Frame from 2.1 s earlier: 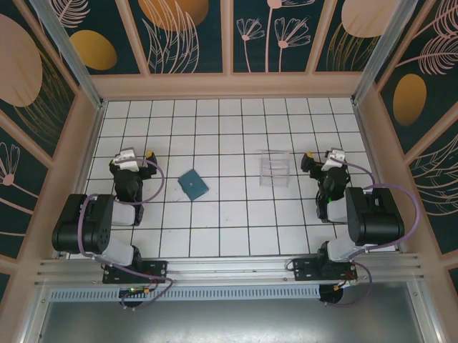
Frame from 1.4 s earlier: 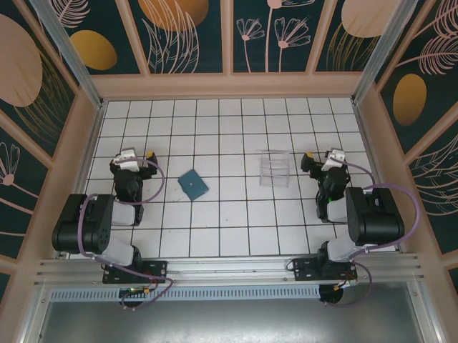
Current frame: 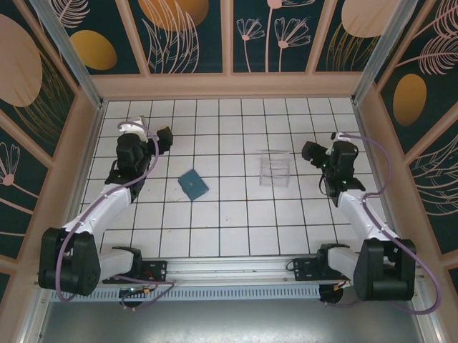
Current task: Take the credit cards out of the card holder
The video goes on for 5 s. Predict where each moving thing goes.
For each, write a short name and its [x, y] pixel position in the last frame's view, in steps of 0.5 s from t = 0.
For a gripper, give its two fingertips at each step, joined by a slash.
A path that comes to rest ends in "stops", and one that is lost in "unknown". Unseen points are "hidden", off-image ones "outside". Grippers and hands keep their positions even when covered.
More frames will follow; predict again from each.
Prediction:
teal card holder: [193, 185] [193, 185] [193, 185] [193, 185] [193, 185] [197, 188] [210, 197] [224, 204] [228, 206] [226, 206] [224, 206]
clear acrylic card stand: [275, 169] [275, 169] [275, 169] [264, 166] [246, 162] [239, 160] stops
robot's left gripper: [142, 133]/[164, 128] [153, 150]/[173, 144] [152, 152]/[173, 147] [153, 154]/[174, 149] [168, 163]/[186, 160] [187, 174]/[200, 173] [201, 185]/[212, 185] [220, 190]/[232, 192] [209, 186]/[221, 186] [206, 194]/[218, 194] [209, 198]/[220, 198]
robot's right gripper: [309, 145]/[328, 152] [288, 163]/[298, 166] [288, 155]/[293, 156] [285, 156]/[285, 156] [259, 150]/[260, 150] [250, 149]/[259, 150] [255, 146]/[266, 148] [250, 178]/[260, 179] [236, 198]/[243, 198] [232, 209]/[239, 210] [229, 205]/[235, 206]

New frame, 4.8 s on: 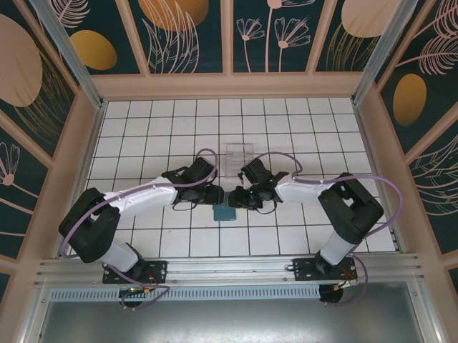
teal card holder: [225, 207] [222, 206] [221, 206] [232, 211] [235, 215] [235, 216] [236, 215] [237, 214] [237, 210] [240, 209] [245, 210]
robot's left gripper: [209, 197]/[220, 198] [215, 202]/[225, 202] [213, 201]/[222, 202] [218, 197]/[226, 203] [227, 203]/[232, 210] [235, 208]/[239, 216] [235, 207]/[238, 216] [235, 207]/[238, 215] [236, 204]/[238, 208] [228, 202]/[230, 205] [234, 202]/[237, 209]
robot's right gripper: [230, 205]/[238, 206] [229, 204]/[231, 204] [229, 204]/[230, 204] [241, 207]/[242, 207] [243, 211]/[243, 211] [242, 211]/[243, 211] [243, 211]/[244, 211] [244, 210]/[245, 210] [246, 205]/[246, 205] [252, 207]/[252, 207] [252, 208]/[252, 208]

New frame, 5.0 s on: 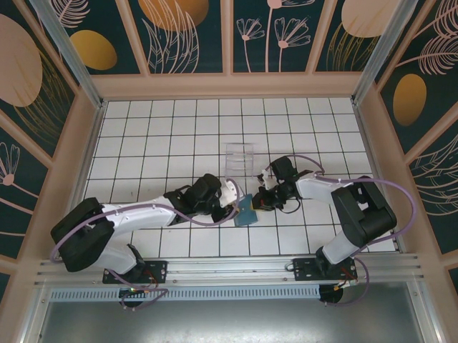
robot's left gripper: [234, 202]/[237, 210] [238, 205]/[240, 217] [246, 205]/[247, 215] [244, 207]/[245, 215] [244, 208]/[245, 211] [236, 204]/[238, 208] [229, 189]/[238, 196] [239, 193]/[251, 195] [235, 204]/[241, 205] [232, 205]/[233, 205] [221, 210]/[221, 210]
robot's right gripper: [252, 208]/[252, 208] [252, 210]/[252, 210] [252, 210]/[252, 210] [252, 210]/[252, 210] [253, 209]/[253, 209] [254, 209]/[255, 210] [257, 205]/[264, 206] [265, 198]/[273, 200] [267, 199]/[275, 201] [258, 203]/[267, 204] [237, 204]/[258, 201]

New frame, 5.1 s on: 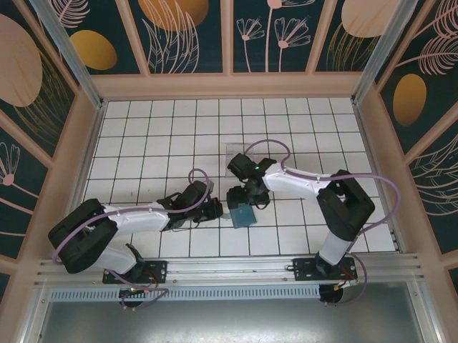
robot's right gripper: [234, 206]/[256, 203] [236, 211]/[258, 206] [237, 212]/[258, 205] [238, 210]/[260, 203] [238, 210]/[260, 204] [234, 212]/[256, 206] [236, 212]/[258, 205] [236, 213]/[257, 207] [237, 212]/[259, 206] [243, 207]/[265, 202] [258, 202]/[274, 200]

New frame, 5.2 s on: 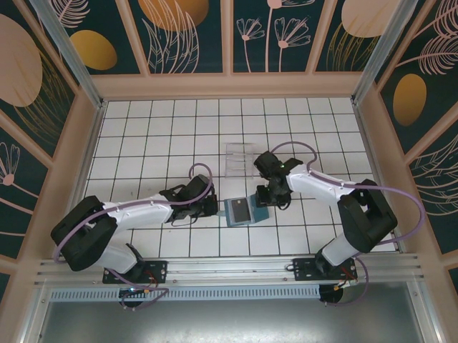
teal card holder: [246, 211] [243, 213] [240, 215] [237, 216] [240, 216] stops
robot's left gripper: [215, 207]/[215, 207] [213, 207]/[214, 207] [205, 206]/[214, 205] [215, 194]/[220, 193] [221, 199]/[224, 198] [228, 206]/[232, 206] [226, 214]/[230, 213] stops
robot's right gripper: [261, 205]/[272, 204] [260, 209]/[260, 209] [257, 212]/[266, 213] [251, 197]/[261, 197] [243, 210]/[250, 211] [248, 215]/[253, 216] [247, 216]/[255, 218] [245, 216]/[254, 218] [245, 216]/[252, 217] stops

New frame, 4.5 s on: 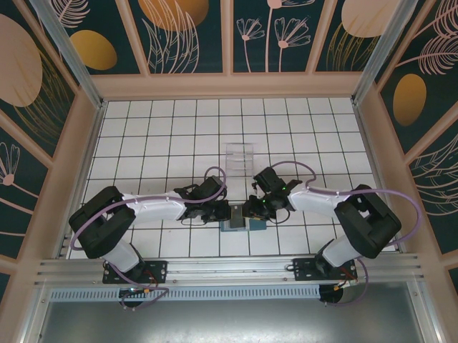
black credit card: [238, 216] [238, 216] [239, 216] [240, 216] [240, 216] [240, 216] [243, 213] [247, 209] [250, 201] [250, 183] [249, 166]
robot's right gripper: [244, 215]/[251, 217] [243, 215]/[249, 217] [244, 216]/[248, 216] [244, 214]/[249, 215] [245, 214]/[250, 216] [244, 216]/[247, 217] [247, 217]/[248, 217] [253, 213]/[254, 213] [256, 203]/[256, 203] [258, 180]/[259, 180] [257, 170]/[257, 170]

